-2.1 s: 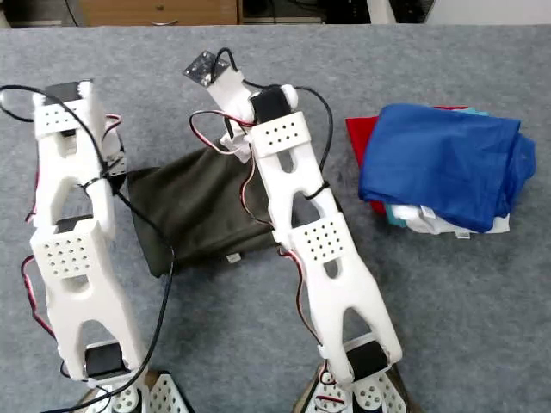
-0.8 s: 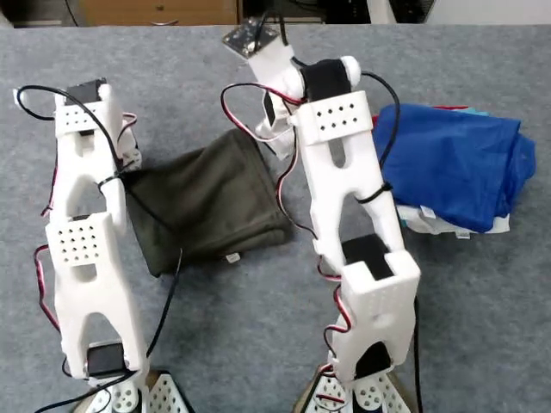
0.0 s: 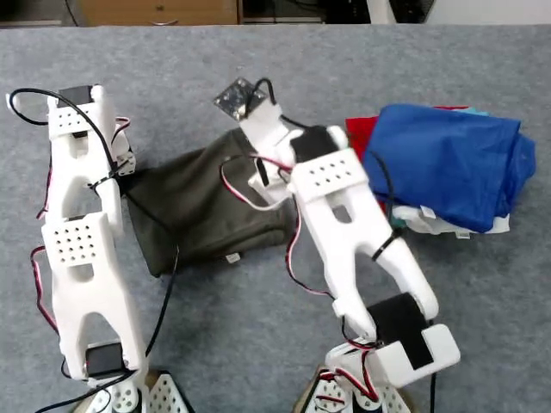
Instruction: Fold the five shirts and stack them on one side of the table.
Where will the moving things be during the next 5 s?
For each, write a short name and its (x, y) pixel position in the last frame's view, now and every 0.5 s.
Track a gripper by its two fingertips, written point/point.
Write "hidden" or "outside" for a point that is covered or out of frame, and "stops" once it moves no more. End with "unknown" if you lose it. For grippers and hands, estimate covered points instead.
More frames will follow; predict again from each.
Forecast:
left gripper: (130, 175)/(123, 177) (130, 174)/(123, 177) (130, 174)/(123, 176) (134, 171)/(127, 174) (143, 169)/(134, 171) (143, 167)/(134, 169) (141, 166)/(132, 169) (138, 168)/(129, 171) (136, 179)/(127, 182) (128, 194)/(119, 196) (118, 209)/(109, 212)
right gripper: (267, 170)/(274, 167) (278, 178)/(285, 175) (289, 186)/(296, 182) (292, 184)/(299, 181) (291, 179)/(298, 176) (273, 201)/(280, 197) (280, 197)/(287, 193) (269, 153)/(276, 149) (264, 149)/(271, 145) (264, 152)/(271, 148) (265, 154)/(272, 150)

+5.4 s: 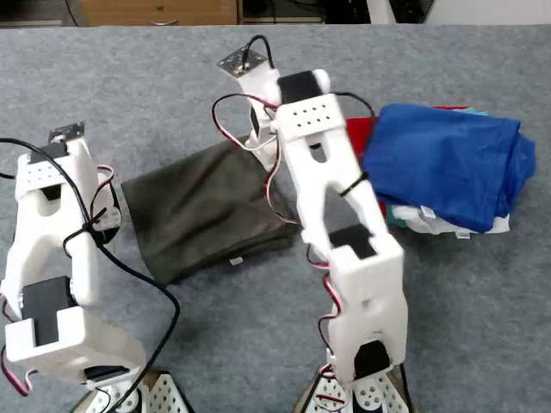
left gripper: (110, 221)/(102, 224) (100, 224)/(91, 226) (102, 232)/(93, 234) (96, 243)/(88, 245) (75, 234)/(66, 238) (65, 252)/(57, 256) (65, 250)/(56, 255) (66, 251)/(57, 255) (69, 253)/(61, 257) stops
right gripper: (266, 156)/(273, 152) (294, 176)/(300, 173) (296, 201)/(303, 198) (294, 209)/(300, 206) (294, 220)/(300, 217) (300, 238)/(307, 235) (315, 244)/(326, 238) (305, 246)/(320, 234) (300, 249)/(319, 228) (294, 250)/(316, 224) (276, 245)/(300, 213)

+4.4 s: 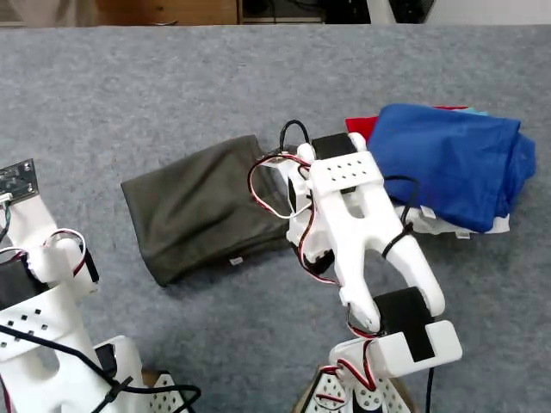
dark olive folded shirt: (208, 210) (208, 210) (208, 210) (208, 210) (208, 210) (208, 210) (208, 211) (207, 211) (207, 208) (262, 193) (354, 170)
right gripper: (298, 250)/(319, 226) (280, 246)/(303, 215) (267, 242)/(295, 207) (262, 238)/(294, 202) (258, 231)/(290, 196) (257, 226)/(289, 191) (251, 225)/(279, 194) (257, 213)/(264, 205) (267, 201)/(274, 193) (326, 179)/(332, 171) (417, 150)/(422, 143)

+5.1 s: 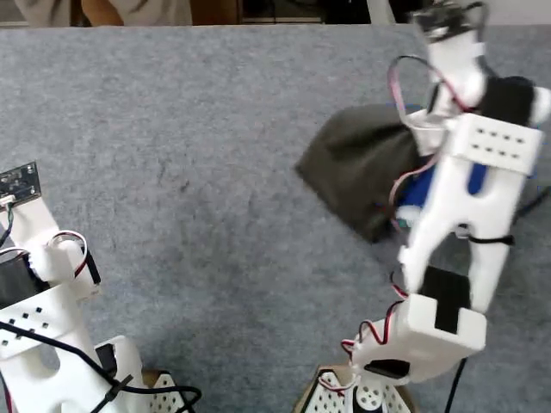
dark olive folded shirt: (372, 165) (410, 162) (419, 164) (421, 168) (421, 172) (419, 175) stops
left gripper: (72, 256)/(64, 260) (72, 256)/(64, 260) (72, 253)/(63, 258) (71, 250)/(62, 255) (77, 252)/(69, 256) (94, 259)/(85, 263) (110, 267)/(102, 269) (116, 270)/(107, 272) stops
right gripper: (435, 144)/(440, 138) (499, 146)/(503, 140) (508, 159)/(514, 147) (502, 174)/(511, 156) (475, 193)/(485, 174) (416, 216)/(425, 206) (356, 239)/(364, 237) (352, 249)/(359, 247) (348, 255)/(356, 253) stops

